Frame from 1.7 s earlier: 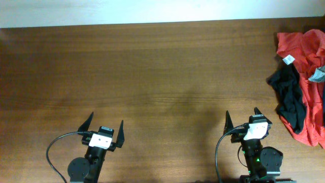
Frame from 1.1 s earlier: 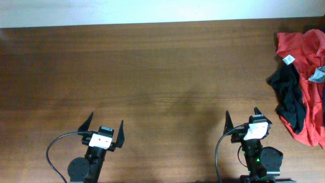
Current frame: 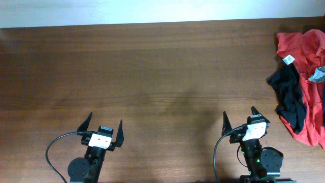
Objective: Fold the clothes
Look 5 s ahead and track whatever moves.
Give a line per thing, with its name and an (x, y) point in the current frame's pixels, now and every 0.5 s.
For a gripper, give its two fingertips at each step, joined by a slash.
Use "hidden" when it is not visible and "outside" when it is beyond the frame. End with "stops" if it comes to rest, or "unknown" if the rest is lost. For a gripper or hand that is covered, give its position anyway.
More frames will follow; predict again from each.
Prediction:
navy blue pants: (324, 104) hidden hidden hidden (324, 104) (324, 103) (304, 94) (222, 88) (187, 106) (152, 124) (142, 131)
red printed T-shirt: (306, 84) (306, 84) (306, 84) (306, 84) (306, 84) (306, 85) (304, 88) (301, 86) stops
light blue-grey garment: (318, 75) (318, 75) (318, 75) (318, 75) (318, 75) (316, 76) (297, 87) (251, 112) (250, 111) stops
black garment: (289, 96) (289, 96) (289, 96) (289, 96) (289, 96) (288, 96) (286, 102) (286, 113) hidden hidden hidden
robot's left gripper: (92, 113)/(120, 120) (100, 111)/(127, 122) (94, 94)/(122, 107) (90, 64)/(118, 75) (93, 66)/(120, 77) (93, 66)/(120, 77) (93, 66)/(120, 77) (93, 67)/(120, 77) (93, 67)/(120, 77) (94, 70)/(120, 81) (89, 72)/(116, 82)
robot's right gripper: (224, 113)/(250, 107) (213, 119)/(235, 109) (222, 86)/(245, 81) (278, 69)/(300, 87) outside outside outside (246, 0)/(246, 0) (169, 30)/(169, 30) (159, 55)/(175, 46) (215, 67)/(232, 67)

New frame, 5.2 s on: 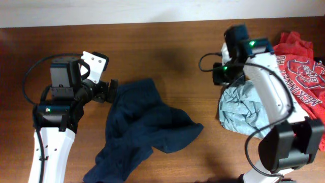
navy blue pants: (141, 131) (141, 131) (141, 131) (141, 131) (141, 131) (141, 131) (141, 131) (142, 130) (181, 84) (170, 74) (165, 74)
light blue-grey garment: (248, 110) (248, 110) (248, 110) (249, 111) (265, 116) (269, 117) stops
black garment: hidden (286, 113) (286, 113) hidden (294, 114) hidden (295, 116) (295, 116) (295, 116) (295, 116) hidden
robot's right gripper: (215, 84)/(222, 85) (252, 112)/(253, 112) (258, 97)/(258, 97) (226, 102)/(226, 102) (267, 116)/(267, 116) (226, 90)/(246, 97) (175, 129)/(188, 112) (178, 128)/(178, 128) (190, 40)/(190, 40) (165, 28)/(165, 28) (196, 25)/(201, 22)

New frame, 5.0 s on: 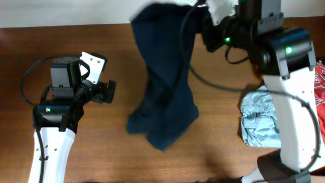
navy blue pants: (165, 74) (167, 92) (168, 100) (136, 71) (158, 89) (166, 96) (166, 96) (153, 88) (134, 75) (120, 65) (123, 73)
robot's left gripper: (85, 73)/(113, 82) (85, 73)/(113, 82) (86, 74)/(113, 83) (86, 74)/(113, 83) (86, 73)/(113, 82) (108, 98)/(130, 98) (123, 108)/(137, 105) (123, 97)/(123, 97) (91, 58)/(91, 58) (85, 16)/(85, 16) (86, 18)/(86, 18)
robot's right gripper: (196, 25)/(201, 22) (190, 60)/(211, 48) (170, 97)/(191, 87) (135, 57)/(135, 57) (179, 87)/(193, 80) (180, 87)/(198, 78) (180, 87)/(198, 78) (181, 87)/(198, 78) (162, 87)/(178, 77) (143, 98)/(158, 83) (158, 69)/(158, 69)

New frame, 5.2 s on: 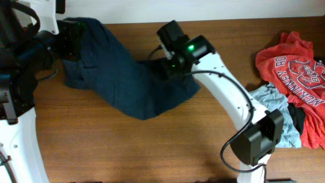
navy blue pants: (124, 76) (144, 79) (154, 74) (149, 78) (145, 91) (146, 88) (146, 88) (146, 88) (144, 89) (139, 92) (133, 95)
robot's left gripper: (83, 27)/(83, 27) (73, 38)/(73, 38) (80, 40)/(82, 40) (60, 41)/(60, 41) (55, 30)/(65, 29) (66, 62)/(94, 60) (58, 74)/(90, 72) (73, 102)/(100, 99) (87, 108)/(109, 102) (101, 100)/(101, 100) (83, 61)/(83, 61)
robot's right gripper: (179, 66)/(179, 66) (218, 67)/(218, 67) (212, 61)/(212, 61) (221, 68)/(221, 68) (207, 59)/(212, 58) (197, 74)/(217, 69) (200, 93)/(220, 87) (190, 94)/(219, 86) (196, 108)/(221, 107) (199, 108)/(222, 108) (192, 111)/(214, 110)

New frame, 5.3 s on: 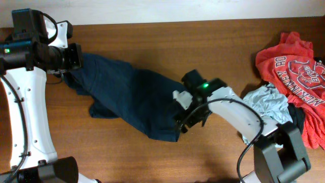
navy blue pants: (129, 97) (129, 97) (129, 95) (134, 90) (144, 89) (151, 97) (158, 104) stops
robot's left gripper: (83, 61)/(83, 60) (83, 61)/(83, 60) (83, 61)/(83, 61) (82, 60)/(82, 60) (80, 61)/(81, 61) (75, 58)/(81, 57) (86, 82)/(102, 78) (117, 115)/(129, 113) (134, 144)/(148, 143) (138, 140)/(150, 139) (142, 140)/(142, 140)
robot's right gripper: (178, 128)/(195, 117) (171, 146)/(184, 128) (175, 139)/(175, 139) (200, 90)/(200, 90) (242, 89)/(242, 89) (239, 85)/(239, 85) (236, 85)/(236, 85) stops

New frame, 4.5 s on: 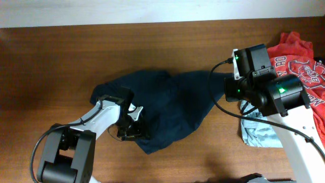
navy blue pants: (158, 104) (158, 104) (157, 102) (141, 103) (150, 91) (133, 105) (138, 94) (141, 90) (141, 90) (141, 90) (137, 83)
robot's left gripper: (138, 140)/(150, 139) (142, 140)/(142, 140) (96, 87)/(97, 87) (78, 76)/(79, 76) (71, 72)/(72, 72) (73, 60)/(73, 60) (88, 52)/(102, 50) (90, 61)/(105, 59) (112, 70)/(124, 71) (121, 65)/(122, 66) (106, 37)/(106, 37)
robot's right gripper: (235, 85)/(235, 85) (235, 85)/(235, 85) (243, 86)/(243, 86) (255, 91)/(255, 91) (257, 94)/(257, 94) (246, 78)/(246, 78) (195, 61)/(210, 58) (198, 62)/(215, 59) (199, 64)/(216, 61) stops

